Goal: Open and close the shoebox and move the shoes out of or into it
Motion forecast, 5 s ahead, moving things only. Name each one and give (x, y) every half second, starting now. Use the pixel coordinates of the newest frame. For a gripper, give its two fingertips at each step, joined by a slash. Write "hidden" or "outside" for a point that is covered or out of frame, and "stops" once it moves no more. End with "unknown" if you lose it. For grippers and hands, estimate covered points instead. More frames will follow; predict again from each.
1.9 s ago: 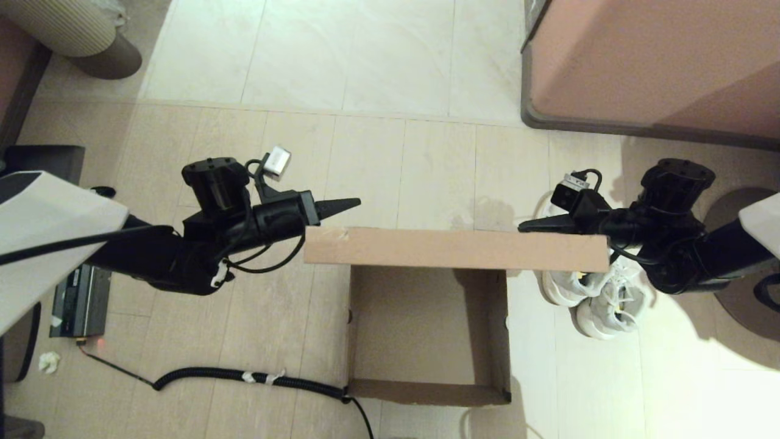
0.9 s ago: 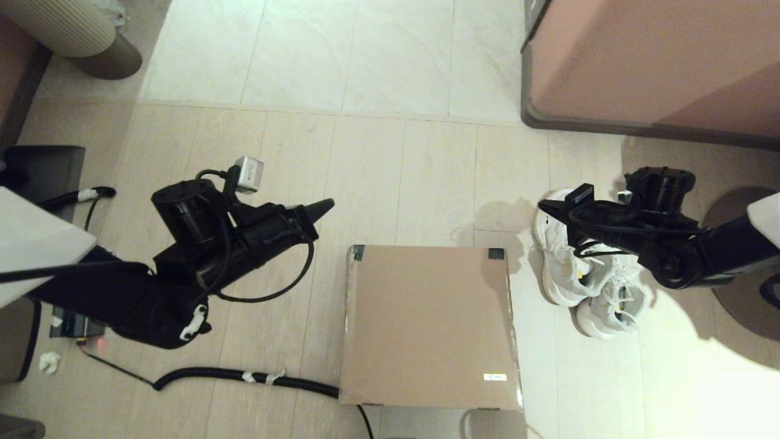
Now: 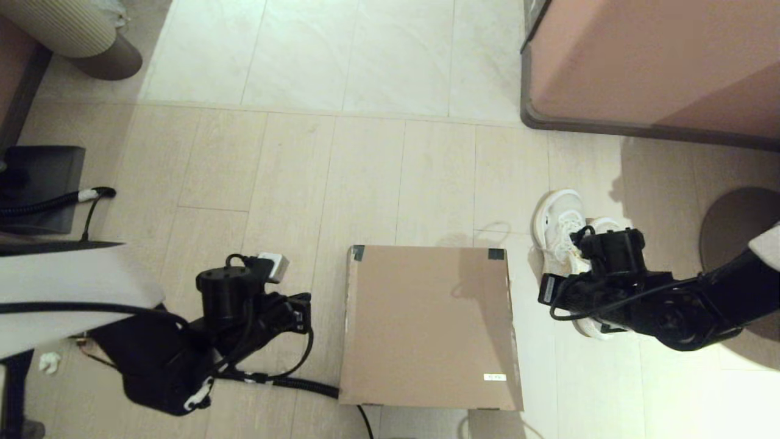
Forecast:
brown cardboard shoebox: (430, 327) (430, 327) (430, 327) (431, 312) (427, 285) stops
robot's left gripper: (305, 303)/(307, 304) (328, 294)/(330, 295) (336, 293)/(338, 294) (344, 268)/(346, 269) (338, 234)/(339, 235) (313, 261)/(315, 262) (322, 279)/(323, 279) (330, 287)/(331, 287) (343, 295)/(344, 295) (344, 295)/(345, 295) (342, 277)/(344, 278)
robot's right gripper: (543, 287)/(544, 288) (523, 296)/(524, 297) (507, 300)/(509, 301) (501, 284)/(502, 284) (507, 257)/(508, 257) (539, 276)/(540, 276) (526, 301)/(527, 301) (514, 324)/(515, 324) (511, 333)/(512, 333) (506, 335)/(507, 335) (510, 327)/(511, 327)

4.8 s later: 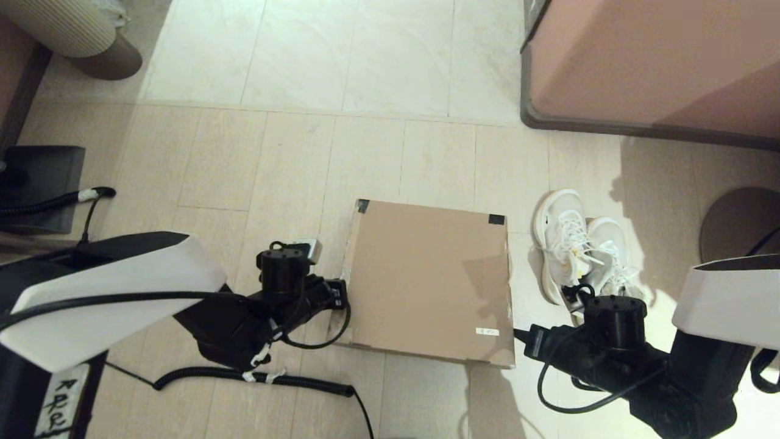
brown cardboard shoebox: (428, 283) (428, 274) (428, 267) (430, 263) (430, 263) (430, 263) (430, 263) (432, 256) (435, 247) (437, 242) (442, 235)
robot's left gripper: (343, 286)/(345, 286) (341, 267)/(343, 267) (339, 250)/(340, 250) (342, 245)/(344, 245) (330, 257)/(332, 257) (336, 267)/(337, 267) (351, 276)/(352, 276) (351, 270)/(352, 270) (346, 257)/(347, 257) (344, 251)/(345, 251) (346, 226)/(347, 226)
robot's right gripper: (507, 330)/(509, 331) (515, 317)/(516, 318) (523, 303)/(525, 304) (539, 319)/(540, 319) (531, 324)/(532, 324) (512, 322)/(513, 322) (501, 321)/(502, 322) (509, 307)/(509, 307) (518, 296)/(519, 297) (524, 285)/(524, 285) (533, 237)/(533, 238)

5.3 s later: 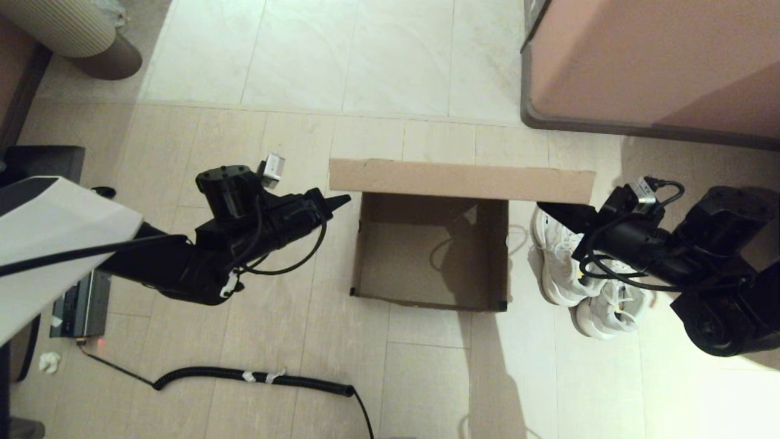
brown cardboard shoebox: (446, 232) (451, 197) (451, 154) (436, 193) (435, 196) (434, 197) (426, 210) (418, 222) (419, 226) (423, 234) (423, 234)
robot's left gripper: (348, 206)/(349, 205) (352, 203)/(353, 203) (359, 216)/(360, 216) (384, 232)/(386, 232) (388, 259)/(390, 260) (383, 280)/(384, 280) (373, 303)/(375, 303) (369, 319)/(371, 320) (369, 330)/(371, 330) (369, 346)/(370, 346) (373, 314)/(374, 314)
robot's right gripper: (541, 199)/(541, 200) (534, 161)/(534, 163) (541, 152)/(541, 153) (513, 206)/(514, 207) (477, 243)/(478, 243) (463, 275)/(464, 275) (471, 306)/(473, 306) (475, 334)/(477, 333) (481, 345)/(482, 345) (486, 350)/(487, 350) (504, 312)/(505, 312)

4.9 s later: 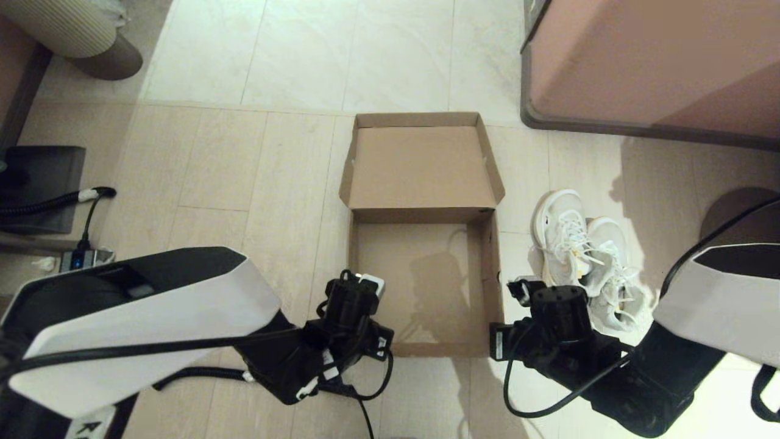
white sneaker: (565, 248) (565, 248) (565, 248) (565, 248) (565, 252) (561, 259) (559, 262) (558, 263) (573, 262) (597, 239) (519, 223)
white sneaker: (608, 279) (608, 279) (608, 279) (608, 279) (608, 279) (607, 279) (606, 279) (605, 279) (625, 278) (656, 261) (579, 242)
robot's left gripper: (374, 326)/(375, 327) (334, 258)/(336, 258) (313, 249)/(314, 249) (314, 253)/(316, 253) (314, 255)/(316, 255) (315, 255)/(316, 255) (315, 256)/(316, 256) (315, 257)/(317, 257) (314, 254)/(316, 254) (298, 292)/(300, 293) (288, 285)/(289, 285)
robot's right gripper: (491, 326)/(493, 326) (585, 279)/(586, 279) (597, 254)/(629, 264) (588, 266)/(634, 275) (581, 290)/(630, 296) (577, 294)/(629, 300) (574, 286)/(617, 291) (585, 291)/(593, 293) (603, 288)/(612, 290) (638, 265)/(648, 268) (568, 242)/(578, 243)

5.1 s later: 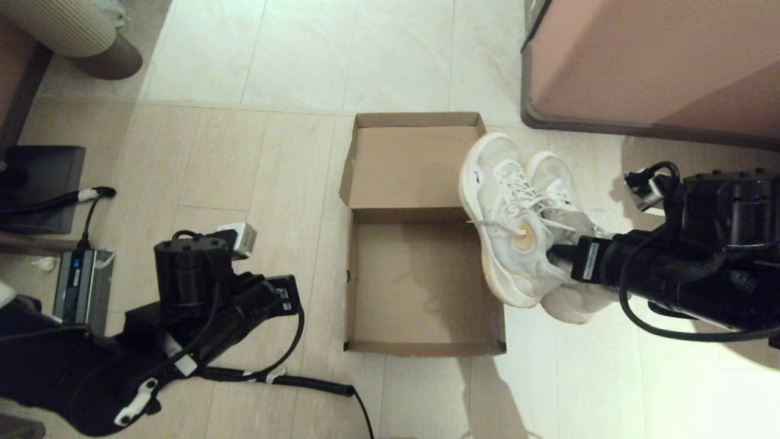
white sneaker: (508, 221) (440, 248) (417, 268) (400, 282) (393, 288) stops
white sneaker: (568, 239) (498, 260) (466, 278) (445, 289) (439, 293) stops
robot's left gripper: (287, 282)/(288, 282) (282, 258)/(284, 258) (285, 251)/(286, 251) (282, 251)/(284, 251) (285, 252)/(286, 252) (294, 243)/(295, 243) (298, 228)/(300, 227) (280, 249)/(281, 248) (305, 210)/(306, 209) (320, 189)/(321, 189) (337, 199)/(338, 198)
robot's right gripper: (556, 243)/(566, 244) (478, 272)/(488, 272) (444, 299)/(453, 299) (428, 306)/(436, 306) (415, 310)/(435, 309) (417, 298)/(453, 298) (477, 252)/(503, 257) (577, 254)/(579, 255) (569, 226)/(571, 226) (526, 207)/(527, 207) (505, 216)/(506, 216)

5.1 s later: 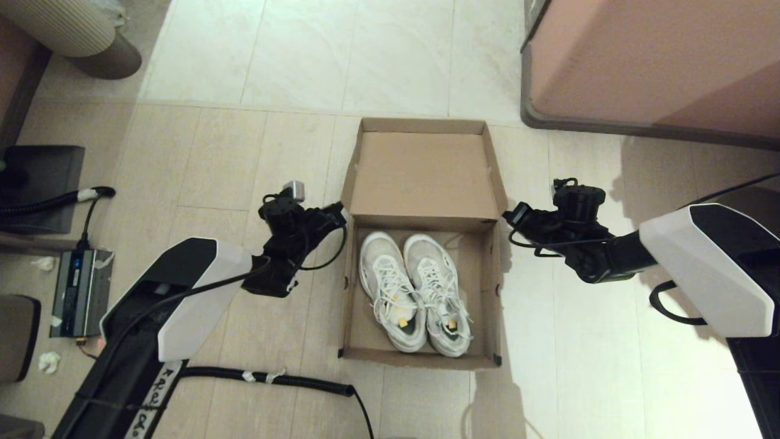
brown cardboard shoebox: (423, 243) (423, 243) (423, 243) (431, 257) (432, 275) (430, 290) (430, 290) (430, 290) (431, 289) (434, 280) (439, 266)
white sneaker: (392, 291) (392, 291) (392, 291) (401, 307) (402, 325) (397, 337) stops
white sneaker: (438, 295) (438, 295) (438, 295) (447, 308) (448, 327) (444, 343) stops
robot's left gripper: (344, 206)/(344, 206) (347, 217)/(347, 217) (351, 220)/(352, 219) (360, 237)/(361, 237) (360, 254)/(360, 254) (355, 247)/(355, 247) (349, 237)/(349, 236) (353, 229)/(354, 229) (360, 231)/(361, 231) (365, 232)/(366, 232) (367, 225)/(368, 225)
robot's right gripper: (502, 211)/(503, 212) (495, 203)/(495, 204) (489, 212)/(489, 213) (490, 221)/(490, 221) (492, 238)/(493, 239) (498, 267)/(498, 268) (511, 259)/(512, 260) (505, 237)/(506, 238) (496, 218)/(497, 219) (491, 217)/(491, 218) (507, 192)/(507, 194)

